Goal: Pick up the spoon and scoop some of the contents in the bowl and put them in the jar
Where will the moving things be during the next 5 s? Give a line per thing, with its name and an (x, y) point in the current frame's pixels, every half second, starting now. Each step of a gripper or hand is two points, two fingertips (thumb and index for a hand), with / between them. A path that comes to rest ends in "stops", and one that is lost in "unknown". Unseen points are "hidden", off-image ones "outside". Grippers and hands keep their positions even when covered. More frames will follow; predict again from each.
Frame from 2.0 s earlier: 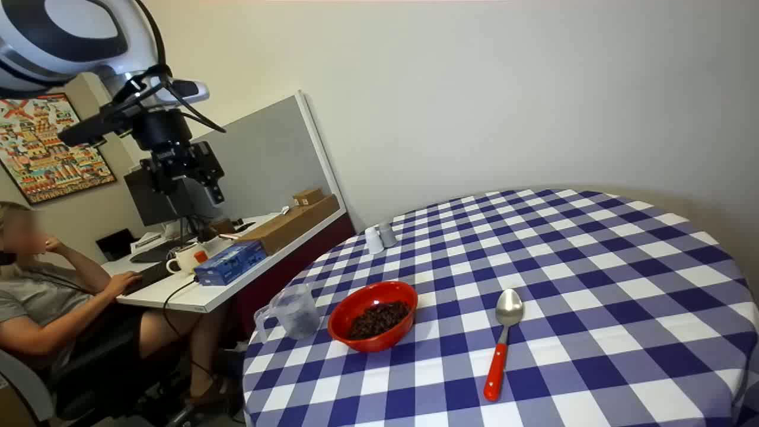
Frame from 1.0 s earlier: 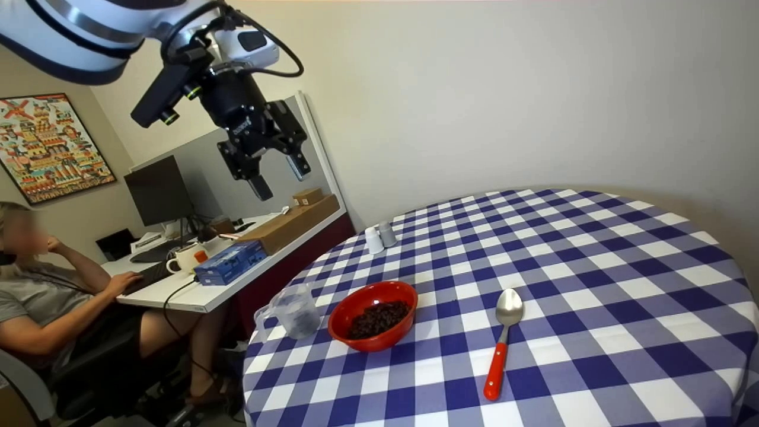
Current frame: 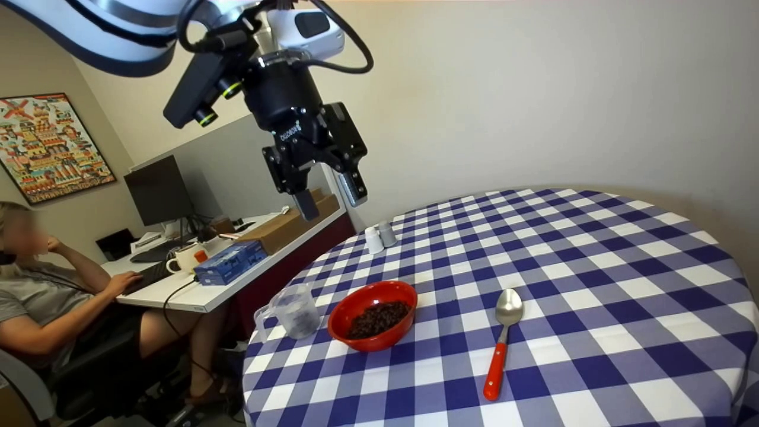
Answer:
gripper: (361, 204)/(317, 219) (366, 204)/(320, 221) (474, 221)/(413, 236) (539, 278)/(469, 287) (559, 301)/(485, 306) (566, 329)/(489, 329) (549, 357)/(474, 356) (543, 369)/(471, 368) (519, 385)/(472, 384) (502, 390)/(488, 389) (500, 386)/(486, 386)

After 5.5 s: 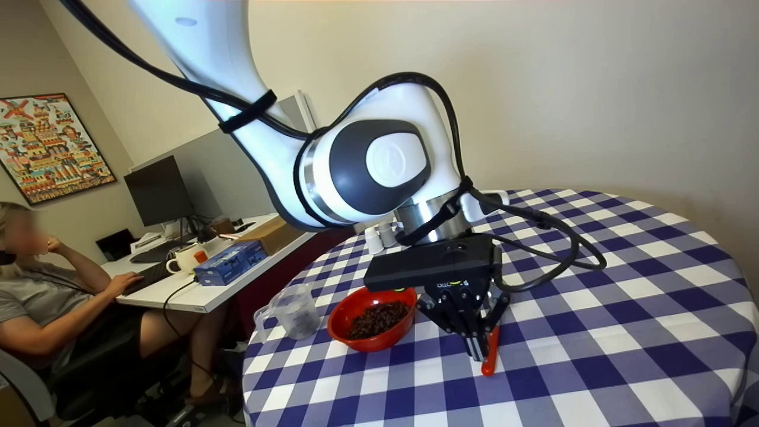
spoon with red handle: (495, 325) (495, 326) (496, 326) (495, 326) (494, 325) (492, 316) (483, 269) (463, 237) (422, 234) (401, 236) (397, 208)
gripper: (483, 358)/(479, 358) (483, 388)/(470, 387) (512, 362)/(461, 362) (530, 361)/(462, 362) (518, 377)/(484, 377) (509, 375)/(495, 375) (499, 325)/(486, 327) (502, 242)/(491, 248) (470, 244)/(462, 251) (451, 230)/(447, 239) (447, 181)/(446, 190)

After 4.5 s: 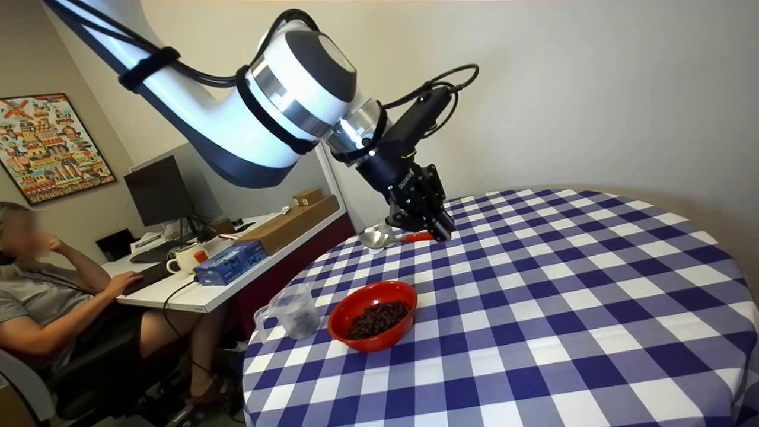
spoon with red handle: (401, 238) (397, 209) (394, 231) (391, 257) (388, 282) (401, 282) (404, 285) (403, 293) (398, 297) (394, 300) (393, 304)
gripper: (451, 232)/(447, 241) (448, 184)/(447, 192) (427, 205)/(428, 214) (410, 257)/(411, 268) (417, 255)/(418, 266) (429, 252)/(431, 263) (431, 249)/(434, 260) (435, 261)/(438, 273) (439, 272)/(440, 284) (432, 286)/(431, 298) (431, 295)/(427, 307)

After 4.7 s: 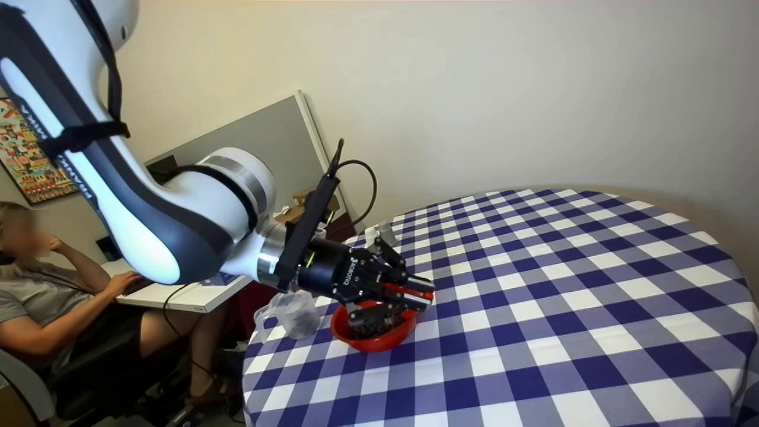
spoon with red handle: (393, 301) (393, 306) (397, 308) (403, 308) (396, 310) (386, 314) (386, 309) (387, 300) (382, 286) (376, 261) (356, 246)
human hand on the left: (49, 247)/(50, 241) (48, 247)/(49, 241) (47, 247)/(49, 241) (47, 247)/(49, 241) (45, 244)/(46, 237) (43, 240)/(40, 234) (42, 241)/(39, 235) (38, 247)/(34, 241) (29, 254)/(24, 253) (25, 256)/(20, 260) (26, 255)/(21, 262)
gripper: (430, 290)/(428, 302) (433, 299)/(428, 311) (443, 317)/(436, 328) (445, 315)/(436, 325) (431, 324)/(420, 333) (412, 337)/(400, 344) (411, 330)/(398, 337) (412, 323)/(399, 328) (405, 312)/(392, 316) (403, 281)/(390, 286) (382, 268)/(369, 273)

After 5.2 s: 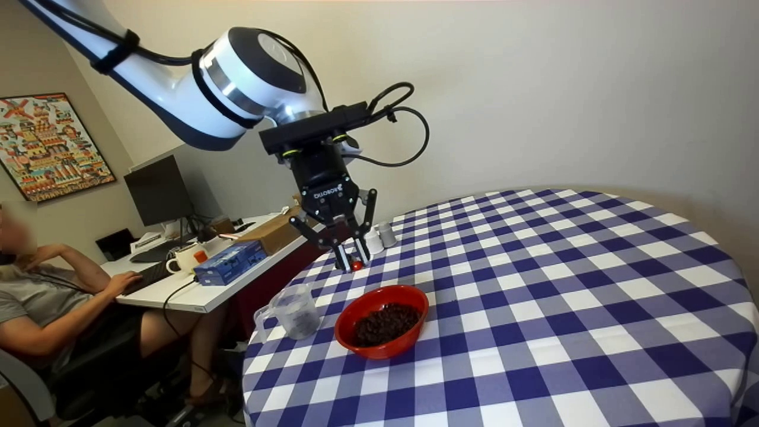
spoon with red handle: (345, 242) (320, 248) (296, 255) (293, 260) (293, 266) (294, 271) (294, 271) (294, 269) (294, 264) (295, 258) (295, 255)
gripper: (367, 265)/(354, 270) (335, 264)/(322, 270) (312, 272)/(301, 278) (301, 277)/(290, 283) (313, 278)/(304, 285) (314, 283)/(305, 291) (313, 282)/(305, 291) (316, 271)/(310, 280) (319, 260)/(313, 270) (323, 249)/(319, 260) (327, 246)/(323, 257)

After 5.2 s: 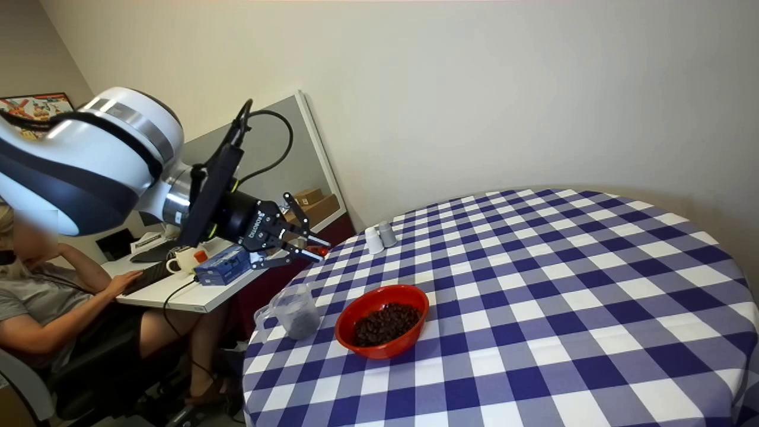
spoon with red handle: (295, 255) (302, 245) (340, 235) (404, 232) (453, 260) (502, 287) (529, 313) (544, 336) stops
gripper: (327, 246)/(323, 256) (328, 241)/(324, 251) (358, 246)/(352, 257) (456, 229)/(448, 239) (553, 266)/(539, 274) (535, 322)/(519, 323) (552, 374)/(534, 373) (571, 387)/(531, 384) (569, 320)/(495, 322) (508, 209)/(446, 226) (404, 175)/(357, 192)

